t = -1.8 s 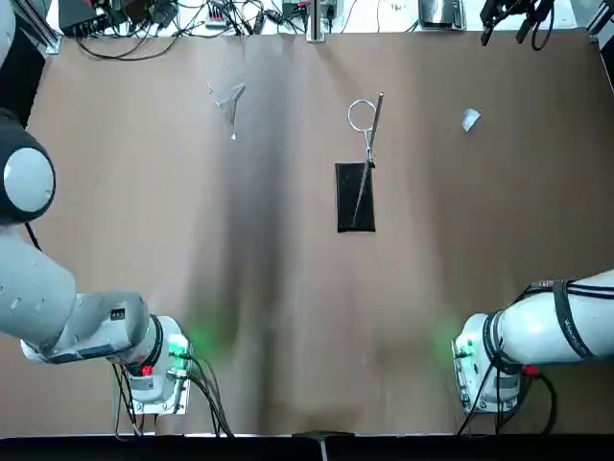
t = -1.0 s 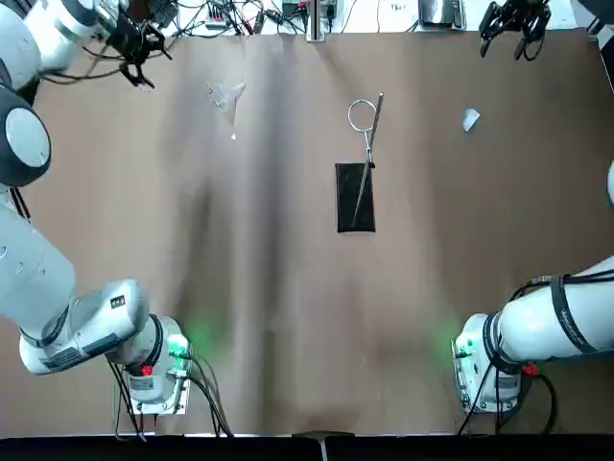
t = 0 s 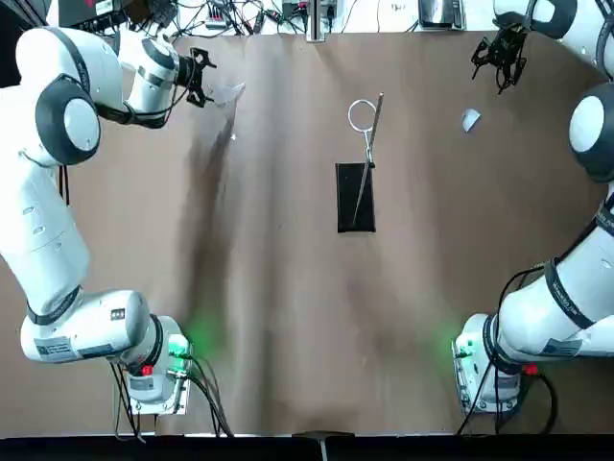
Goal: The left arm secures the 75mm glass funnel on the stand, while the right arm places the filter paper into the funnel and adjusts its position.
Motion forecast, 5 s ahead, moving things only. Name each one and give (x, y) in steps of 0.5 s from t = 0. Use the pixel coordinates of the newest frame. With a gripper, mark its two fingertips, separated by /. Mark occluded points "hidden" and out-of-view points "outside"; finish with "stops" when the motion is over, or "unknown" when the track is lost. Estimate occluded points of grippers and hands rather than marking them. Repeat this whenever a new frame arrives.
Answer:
clear glass funnel: (228, 104) (228, 104) (228, 104) (229, 101) (230, 97) (235, 82) (242, 63) (251, 54) (254, 72) (250, 85) (246, 86)
white folded filter paper: (470, 119) (470, 119) (470, 119) (470, 120) (469, 121) (468, 112) (467, 100) (465, 88) (468, 81) (456, 76) (449, 74)
left gripper: (213, 101)/(216, 67) (217, 96)/(219, 68) (220, 92)/(221, 69) (221, 86)/(222, 72) (222, 80)/(223, 75) (228, 67)/(229, 64) (235, 51)/(237, 48) (242, 44)/(245, 41) (248, 60)/(251, 57) (244, 71)/(247, 69) (240, 72)/(243, 70)
right gripper: (473, 78)/(499, 93) (471, 89)/(490, 104) (468, 100)/(482, 114) (467, 107)/(475, 116) (465, 114)/(469, 117) (464, 106)/(467, 108) (463, 93)/(466, 94) (461, 81)/(464, 81) (463, 71)/(467, 72) (452, 66)/(456, 67) (445, 65)/(449, 65)

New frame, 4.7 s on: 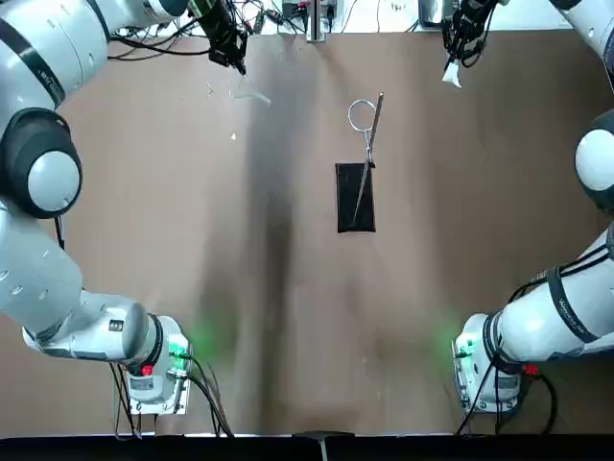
clear glass funnel: (248, 89) (245, 84) (248, 79) (259, 72) (287, 57) (320, 50) (349, 50) (362, 59) (365, 75) (365, 91) (365, 102)
white folded filter paper: (451, 75) (448, 73) (440, 73) (430, 77) (423, 80) (419, 82) (427, 80) (431, 80) (430, 80) (425, 79) (422, 73)
left gripper: (242, 74)/(245, 72) (239, 70)/(242, 68) (243, 66)/(247, 64) (253, 61)/(257, 59) (278, 51)/(282, 48) (307, 48)/(311, 45) (332, 52)/(336, 48) (345, 63)/(348, 59) (350, 79)/(353, 75) (352, 92)/(355, 88) (352, 102)/(355, 98)
right gripper: (447, 65)/(451, 66) (443, 64)/(447, 64) (435, 64)/(439, 64) (425, 68)/(429, 68) (418, 70)/(422, 70) (413, 74)/(417, 74) (422, 72)/(425, 72) (425, 71)/(429, 71) (424, 71)/(427, 71) (419, 71)/(422, 71) (415, 64)/(419, 64)

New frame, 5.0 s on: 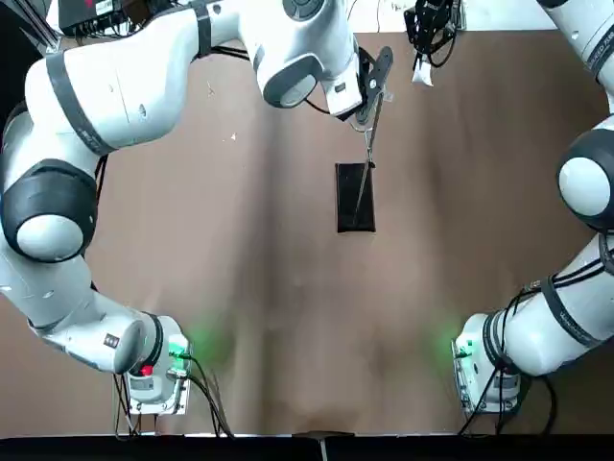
clear glass funnel: (365, 102) (364, 109) (364, 112) (363, 115) stops
white folded filter paper: (422, 73) (416, 76) (415, 77) (414, 77) (413, 77) (413, 77) (410, 75) (397, 78) (379, 93) (371, 108) (365, 115)
left gripper: (352, 102)/(355, 98) (352, 108)/(355, 104) (353, 111)/(356, 106) (351, 116)/(357, 101) (345, 130)/(360, 86) (344, 130)/(361, 76) (330, 102)/(339, 56) (290, 71)/(287, 37) (241, 64)/(243, 42) (198, 59)/(168, 52) (170, 54)/(134, 46)
right gripper: (415, 64)/(419, 64) (409, 67)/(413, 67) (408, 68)/(412, 68) (407, 68)/(411, 68) (407, 68)/(411, 68) (407, 68)/(411, 68) (403, 66)/(407, 66) (390, 69)/(394, 69) (372, 84)/(376, 84) (365, 99)/(369, 99) (360, 104)/(365, 105)

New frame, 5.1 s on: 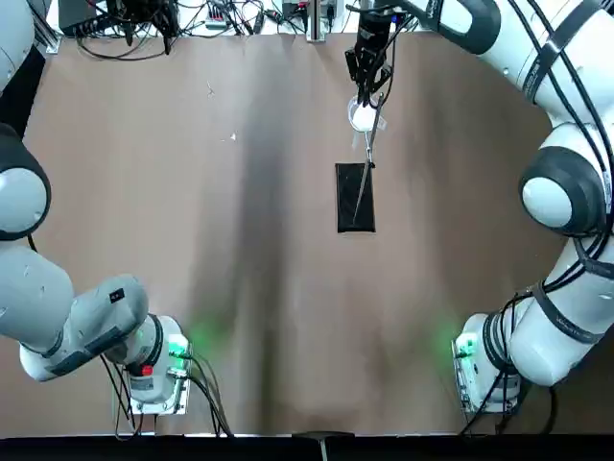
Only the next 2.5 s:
right gripper: (359, 105)/(365, 106) (376, 79)/(383, 81) (393, 52)/(401, 56) (443, 41)/(453, 44) (475, 43)/(488, 43) (488, 51)/(506, 52)

